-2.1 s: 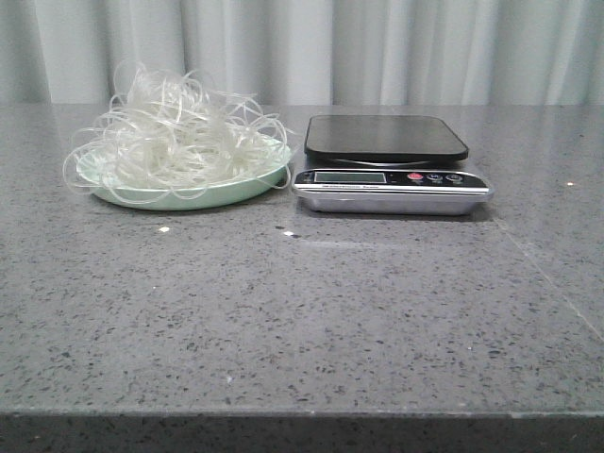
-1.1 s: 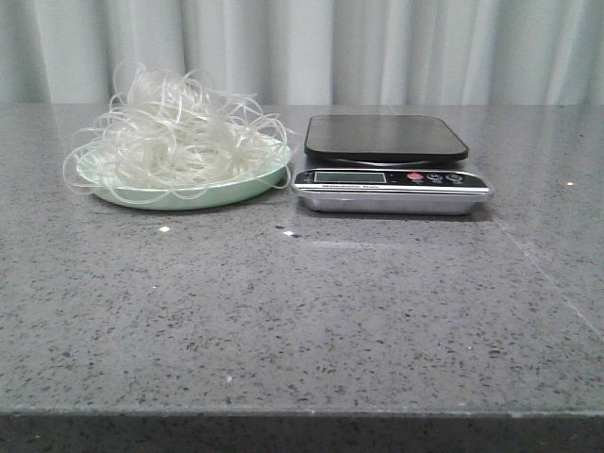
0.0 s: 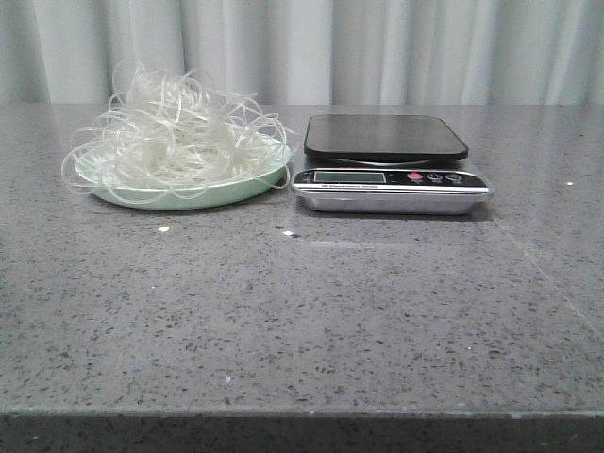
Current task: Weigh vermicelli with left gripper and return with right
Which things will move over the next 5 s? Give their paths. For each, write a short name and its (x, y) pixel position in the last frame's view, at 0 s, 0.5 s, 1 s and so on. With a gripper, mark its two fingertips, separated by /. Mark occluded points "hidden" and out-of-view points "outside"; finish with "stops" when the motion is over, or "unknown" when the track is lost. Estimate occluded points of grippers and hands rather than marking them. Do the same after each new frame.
white vermicelli bundle: (177, 142) (177, 142) (176, 146) (187, 140) (262, 86) (384, 76) (382, 107) stops
left gripper: outside outside (128, 108)/(199, 113) (147, 122)/(199, 131) (221, 43)/(262, 52) (339, 24)/(381, 29) (343, 72)/(394, 76) outside outside outside outside

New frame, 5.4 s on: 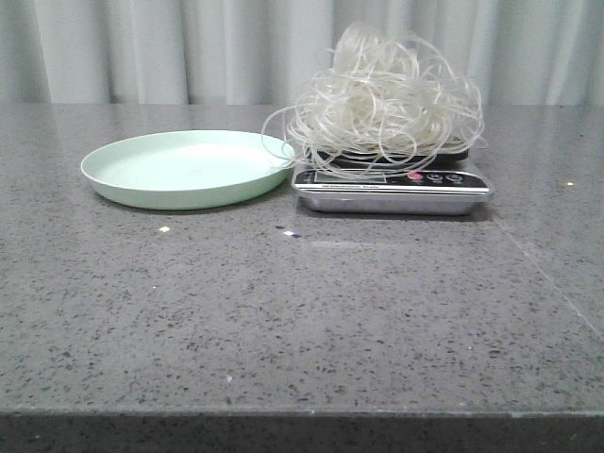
white vermicelli bundle: (385, 104) (385, 104) (385, 104) (385, 104) (385, 108) (385, 116) (383, 115) (289, 71) (197, 134) (178, 142) (177, 141)
right gripper: outside outside outside outside outside (339, 93)/(405, 85) (353, 94)/(395, 90) (283, 15)/(318, 15) (196, 99)/(231, 99) (178, 61)/(247, 77) outside

